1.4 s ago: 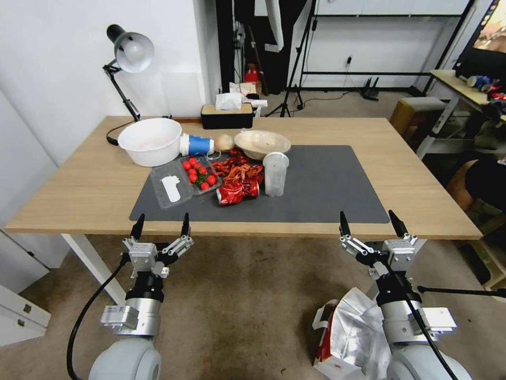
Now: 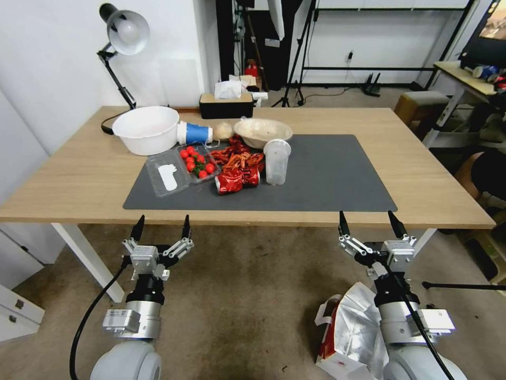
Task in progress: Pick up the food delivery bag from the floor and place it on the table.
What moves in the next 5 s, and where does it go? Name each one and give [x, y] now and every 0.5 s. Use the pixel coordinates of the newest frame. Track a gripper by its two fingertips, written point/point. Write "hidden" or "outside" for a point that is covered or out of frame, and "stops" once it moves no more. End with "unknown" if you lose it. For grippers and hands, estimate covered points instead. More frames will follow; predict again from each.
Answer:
red and white delivery bag: [361, 336] [362, 334] [364, 333] [366, 332] [369, 331] [371, 330] [375, 329] [379, 328] [382, 327] [385, 325] [388, 324]
robot's left gripper: [146, 216]/[188, 216] [144, 213]/[188, 214] [146, 215]/[190, 216] [147, 216]/[191, 218] [150, 217]/[193, 219] [151, 218]/[194, 220] stops

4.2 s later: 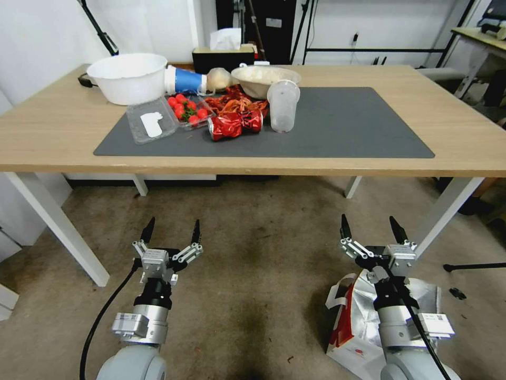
red and white delivery bag: [383, 326] [386, 325] [389, 323] [393, 321] [396, 320] [400, 318] [404, 316] stops
robot's left gripper: [156, 218]/[199, 220] [156, 218]/[198, 221] [155, 219]/[197, 222] [156, 220]/[198, 223] [156, 220]/[198, 223] [157, 219]/[199, 222] [156, 219]/[199, 222] [155, 218]/[198, 221] [153, 218]/[195, 220] [152, 223]/[193, 225] [151, 227]/[191, 228]
robot's right gripper: [391, 218]/[345, 216] [390, 218]/[344, 216] [390, 217]/[344, 216] [390, 218]/[344, 216] [390, 219]/[345, 216] [391, 220]/[345, 217] [390, 221]/[345, 218] [392, 223]/[347, 220] [416, 216]/[369, 212] [466, 231]/[413, 225] [493, 251]/[438, 242]

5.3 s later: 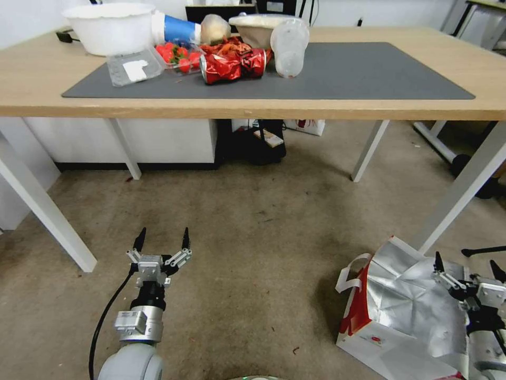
red and white delivery bag: [406, 315] [406, 315] [406, 315] [406, 315] [405, 314] [406, 313] [404, 311] [400, 307] [389, 305] [374, 293] [362, 282]
robot's left gripper: [147, 228]/[188, 228] [146, 227]/[187, 228] [146, 227]/[187, 227] [145, 227]/[186, 227] [145, 227]/[186, 227] [145, 226]/[187, 227] [145, 226]/[186, 226] [142, 226]/[184, 226] [141, 224]/[183, 224] [139, 224]/[181, 223] [136, 223]/[179, 222]
robot's right gripper: [492, 261]/[439, 253] [490, 275]/[441, 265] [492, 277]/[443, 267] [482, 280]/[441, 271] [463, 277]/[448, 274] [456, 278]/[456, 278] [455, 273]/[455, 273] [444, 252]/[444, 252] [416, 232]/[416, 232] [393, 212]/[393, 212] [386, 189]/[386, 189]

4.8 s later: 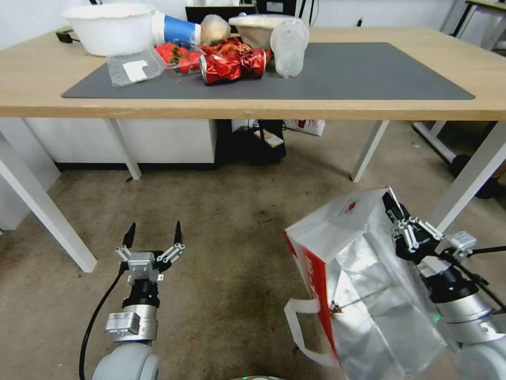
red and white delivery bag: [365, 285] [357, 279] [350, 270] [352, 274] [352, 286] [353, 291] [353, 293] [352, 298] [353, 300] stops
robot's right gripper: [386, 199]/[386, 199] [387, 185]/[387, 185] [390, 170]/[390, 170] [385, 173]/[384, 173] [382, 183]/[382, 183] [382, 188]/[382, 188] [383, 190]/[383, 190] [380, 193]/[379, 193] [381, 196]/[381, 196] [382, 198]/[382, 198] [384, 200]/[384, 200]

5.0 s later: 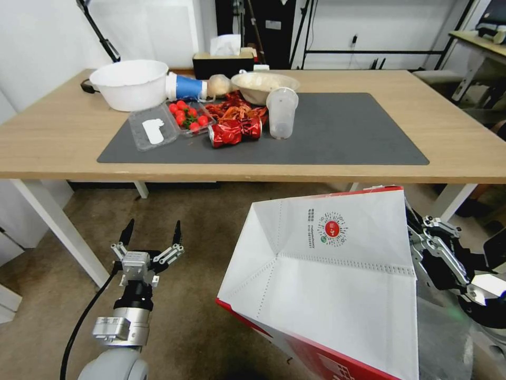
red and white delivery bag: [354, 303] [354, 304] [355, 304] [355, 305] [353, 305] [350, 308] [352, 306] [352, 306] [352, 307] [351, 301] [348, 273]
robot's right gripper: [384, 200]/[384, 200] [385, 199]/[385, 200] [386, 200]/[386, 200] [387, 202]/[387, 202] [385, 203]/[385, 203] [381, 204]/[381, 205] [383, 204]/[382, 204] [383, 204]/[383, 205] [382, 205]/[382, 206] [382, 206]/[382, 206] [396, 184]/[396, 184]

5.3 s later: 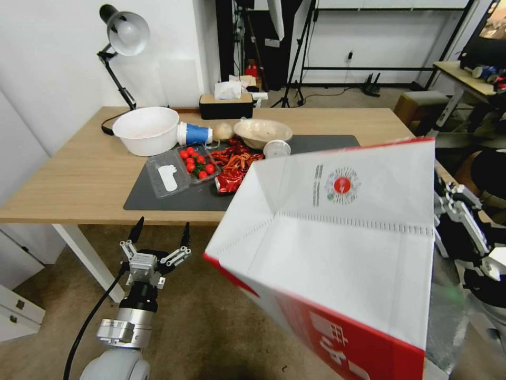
red and white delivery bag: [345, 256] [357, 207] [367, 167] [380, 147] [395, 141] [389, 135] [379, 128] [364, 124] [352, 124] stops
robot's left gripper: [145, 218]/[189, 223] [147, 217]/[191, 223] [148, 219]/[192, 224] [151, 221]/[194, 226] [153, 223]/[196, 228] [155, 223]/[198, 229] stops
robot's right gripper: [408, 154]/[408, 154] [444, 87]/[444, 88] [464, 32]/[464, 32] [476, 12]/[476, 12] [486, 24]/[486, 24] [467, 40]/[467, 40] [451, 54]/[450, 54] [455, 63]/[445, 47] [456, 81]/[436, 55] [449, 93]/[417, 82] [427, 130]/[384, 132]

